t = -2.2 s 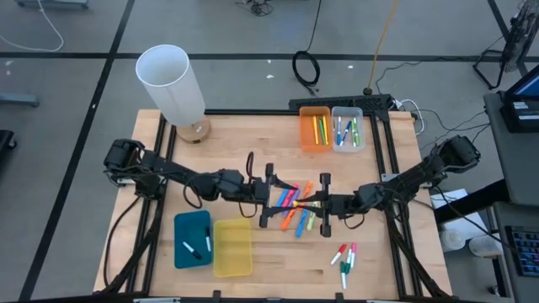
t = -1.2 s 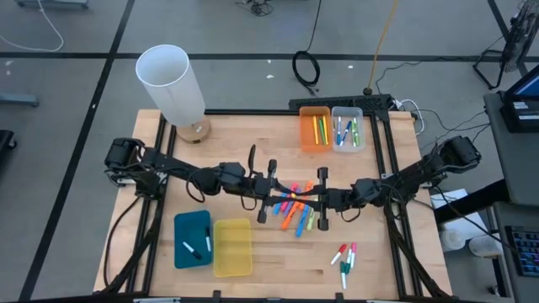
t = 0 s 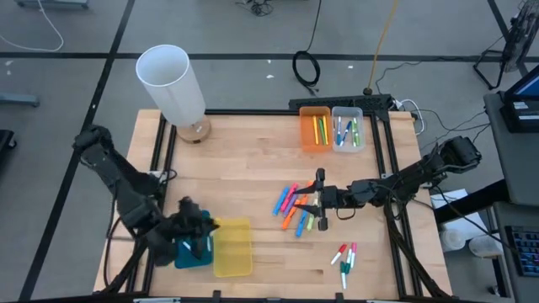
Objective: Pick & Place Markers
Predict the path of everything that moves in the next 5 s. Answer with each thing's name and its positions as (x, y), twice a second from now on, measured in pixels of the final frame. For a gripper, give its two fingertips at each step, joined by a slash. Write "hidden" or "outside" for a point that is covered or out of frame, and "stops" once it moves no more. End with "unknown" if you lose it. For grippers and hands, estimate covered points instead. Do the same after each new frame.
white marker with yellow cap: (211, 224) (204, 237) (199, 237) hidden (199, 238) stops
robot's left gripper: (219, 223)/(220, 225) (197, 233)/(199, 235) (189, 232)/(198, 238) (244, 249)/(238, 268) (269, 213)/(260, 228) (277, 185)/(271, 201) (279, 174)/(274, 190) stops
robot's right gripper: (293, 204)/(292, 193) (293, 203)/(293, 193) (295, 211)/(295, 200) (315, 249)/(314, 238) (353, 262)/(357, 254) (351, 254)/(358, 249) (353, 256)/(361, 252) (354, 254)/(362, 249) (355, 257)/(363, 254) (354, 257)/(360, 254) (350, 251)/(355, 248)

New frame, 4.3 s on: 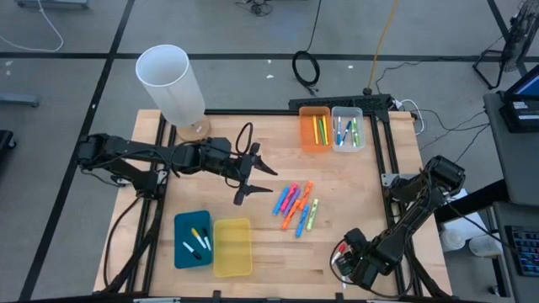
white marker with pink cap: hidden hidden hidden hidden hidden (326, 214) (315, 205) (313, 206) (312, 207) (308, 209) (302, 213)
robot's left gripper: (278, 174)/(273, 190) (278, 174)/(273, 190) (279, 174)/(274, 190) (279, 174)/(274, 190) (278, 175)/(274, 191) (281, 179)/(277, 194) (297, 194)/(292, 210) (306, 195)/(303, 211) (314, 199)/(311, 215) (313, 205)/(311, 213) (313, 204)/(310, 214)
robot's right gripper: (352, 259)/(359, 255) (354, 256)/(359, 253) (345, 246)/(349, 242) (339, 237)/(342, 234) (341, 235)/(342, 234) (315, 207)/(316, 205) (305, 202)/(305, 200) (301, 203)/(301, 201) (301, 205)/(301, 203) (301, 205)/(302, 205) (302, 209)/(302, 209)

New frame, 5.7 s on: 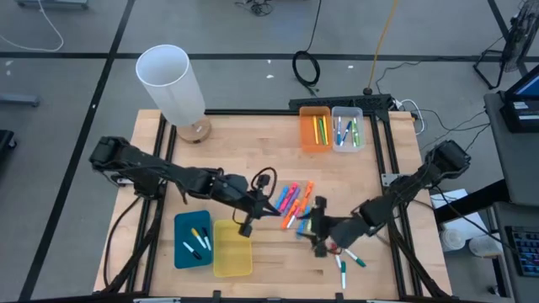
white marker with green cap: (355, 258) (355, 258) (355, 258) (351, 249) (339, 226) (325, 213) (313, 210) (309, 211) (301, 209) hidden hidden
robot's left gripper: (281, 215)/(281, 215) (282, 209)/(281, 211) (283, 208)/(283, 208) (283, 207)/(282, 209) (286, 207)/(285, 210) (308, 196)/(307, 212) (312, 200)/(309, 219) (311, 208)/(309, 217) (307, 214)/(307, 217) (241, 196)/(242, 198) (197, 229)/(199, 230)
robot's right gripper: (296, 234)/(297, 221) (351, 256)/(356, 247) (359, 260)/(364, 253) (364, 252)/(365, 251) (337, 231)/(338, 230) (319, 211)/(320, 210) (303, 209)/(304, 208) (302, 210)/(302, 208) (301, 215)/(302, 210) (309, 205)/(311, 193) (319, 199)/(321, 188)

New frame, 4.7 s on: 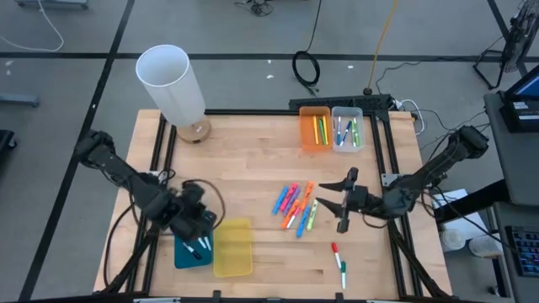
white marker with red cap: (336, 255) (336, 255) (336, 255) (336, 255) hidden hidden hidden (318, 228) (320, 220) (322, 211) (318, 211)
robot's left gripper: (204, 206)/(206, 207) (197, 235)/(201, 237) (225, 240)/(228, 248) (263, 215)/(263, 228) (270, 206)/(269, 219) (269, 206)/(268, 218) (268, 205)/(267, 217) (270, 205)/(270, 217) (286, 205)/(285, 217) (305, 207)/(304, 219) (310, 207)/(308, 220)
robot's right gripper: (317, 197)/(319, 185) (319, 199)/(322, 188) (323, 225)/(322, 212) (328, 253)/(330, 240) (335, 255)/(341, 245) (336, 258)/(342, 249) (337, 255)/(339, 251) (319, 230)/(319, 229) (310, 211)/(310, 210) stops

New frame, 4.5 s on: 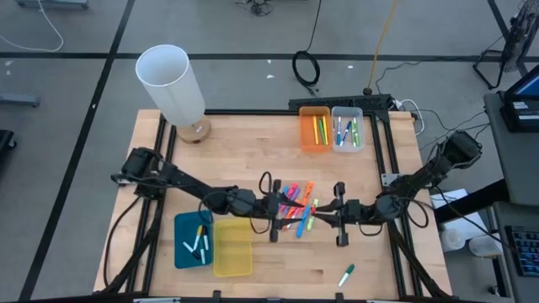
white marker with red cap: (322, 211) (318, 211) (314, 210) (309, 211) (309, 211) (306, 213) (238, 227) (195, 239) (189, 245) hidden hidden
robot's left gripper: (305, 207)/(304, 219) (310, 207)/(308, 220) (309, 207)/(308, 220) (309, 208)/(307, 220) (309, 209)/(307, 221) (308, 215)/(308, 217) (244, 232)/(244, 235) (184, 245)/(186, 246) (198, 241)/(203, 245) (250, 245)/(251, 252) (272, 236)/(272, 239)
robot's right gripper: (312, 212)/(312, 211) (311, 211)/(311, 209) (305, 211)/(305, 210) (301, 214)/(301, 212) (301, 214)/(301, 213) (300, 215)/(300, 213) (307, 227)/(306, 213) (312, 220)/(312, 207) (314, 221)/(314, 207) (333, 258)/(331, 242) (348, 281)/(343, 268)

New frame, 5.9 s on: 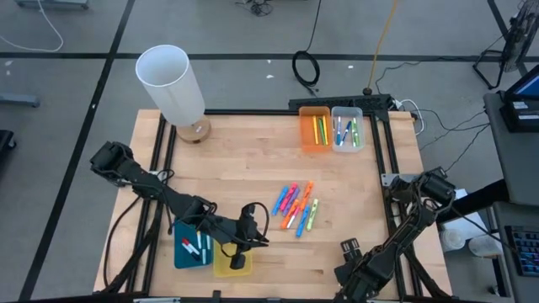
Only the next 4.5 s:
white marker with green cap: hidden hidden hidden (337, 269) (330, 246) (322, 224) (315, 210) (310, 210) (283, 216) (223, 230)
robot's left gripper: (269, 243)/(269, 246) (269, 242)/(269, 246) (269, 242)/(268, 245) (271, 236)/(271, 239) (281, 229)/(280, 232) (292, 197)/(293, 208) (309, 205)/(308, 222) (318, 215)/(317, 220) (294, 214)/(294, 216) (219, 224)/(220, 225)
robot's right gripper: (357, 274)/(353, 264) (352, 274)/(348, 265) (350, 273)/(346, 266) (339, 264)/(339, 263) (319, 229)/(319, 228) (313, 215)/(313, 213) (306, 212)/(306, 210) (303, 213)/(303, 211) (303, 219)/(303, 210) (303, 219)/(303, 210)

